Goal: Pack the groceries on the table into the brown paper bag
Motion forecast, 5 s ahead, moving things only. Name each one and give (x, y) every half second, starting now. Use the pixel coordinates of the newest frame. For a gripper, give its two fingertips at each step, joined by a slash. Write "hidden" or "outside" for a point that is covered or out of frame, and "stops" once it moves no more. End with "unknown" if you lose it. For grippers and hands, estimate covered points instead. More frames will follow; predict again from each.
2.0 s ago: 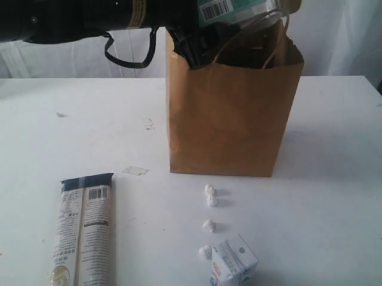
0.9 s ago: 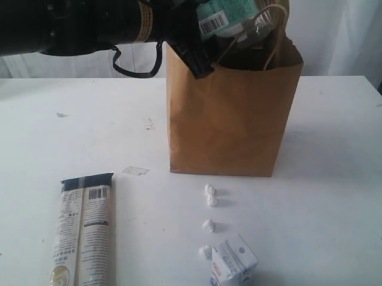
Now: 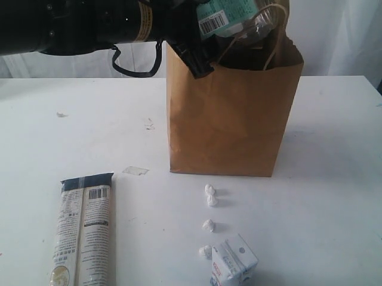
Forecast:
robot's left gripper: outside/(238, 38) outside/(243, 38) outside/(246, 39) outside/(241, 34) outside outside outside stops

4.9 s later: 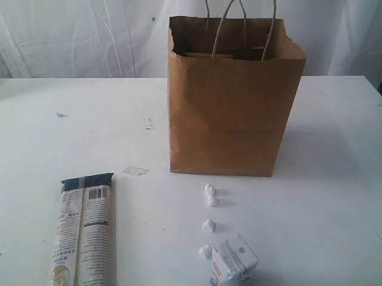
robot's right gripper: outside outside outside outside outside outside (304, 209)/(304, 209) (247, 213)/(256, 203) (212, 246)/(244, 213) (207, 274)/(238, 239) (225, 275)/(250, 248)

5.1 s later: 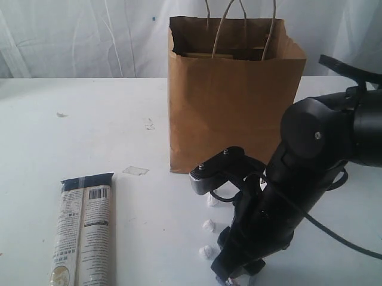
small blue and white carton: (236, 264) (264, 182) (349, 85) hidden (272, 6) (267, 18) (263, 31) hidden hidden hidden hidden
robot's right gripper: (225, 274)/(249, 248) (259, 191)/(286, 163) (371, 113)/outside outside outside outside (246, 10)/(281, 6) (251, 13)/(287, 7) outside (327, 180)/(327, 180) (310, 216)/(310, 216)

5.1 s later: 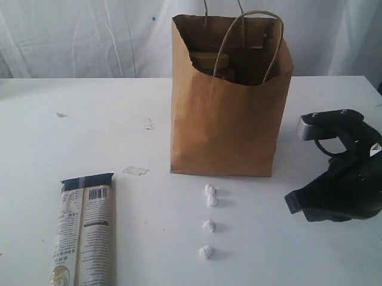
small white candy: (206, 251) (206, 251) (206, 251) hidden hidden hidden hidden hidden hidden (279, 8) hidden
robot's right gripper: (307, 215)/(307, 215) (301, 212)/(301, 212) (247, 260)/(247, 260) (194, 257)/(209, 239) (194, 255)/(208, 238) (200, 254)/(204, 250) (198, 211)/(201, 208) (322, 107)/(326, 105) outside (292, 5)/(295, 5) (246, 16)/(265, 14)

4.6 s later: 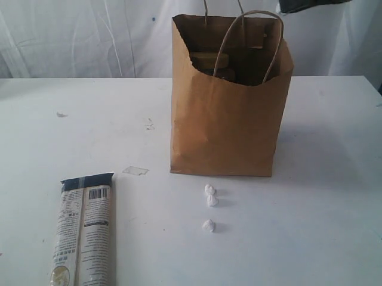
robot's right gripper: (275, 4)/(277, 4) (245, 15)/(266, 14) outside (339, 145)/(339, 145) (243, 199)/(243, 199) (221, 231)/(223, 229) (185, 212)/(204, 202) (198, 187)/(216, 180) (200, 192)/(217, 184) (202, 195)/(214, 189) (215, 205)/(222, 202)

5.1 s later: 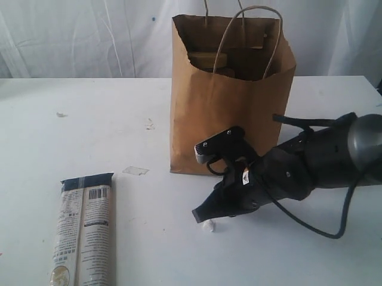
robot's right gripper: (217, 204)/(224, 200) (247, 238)/(253, 233) (248, 247)/(258, 238) (244, 235)/(248, 232) (247, 214)/(248, 213) (301, 94)/(302, 94) outside outside (254, 25)/(268, 26) outside outside

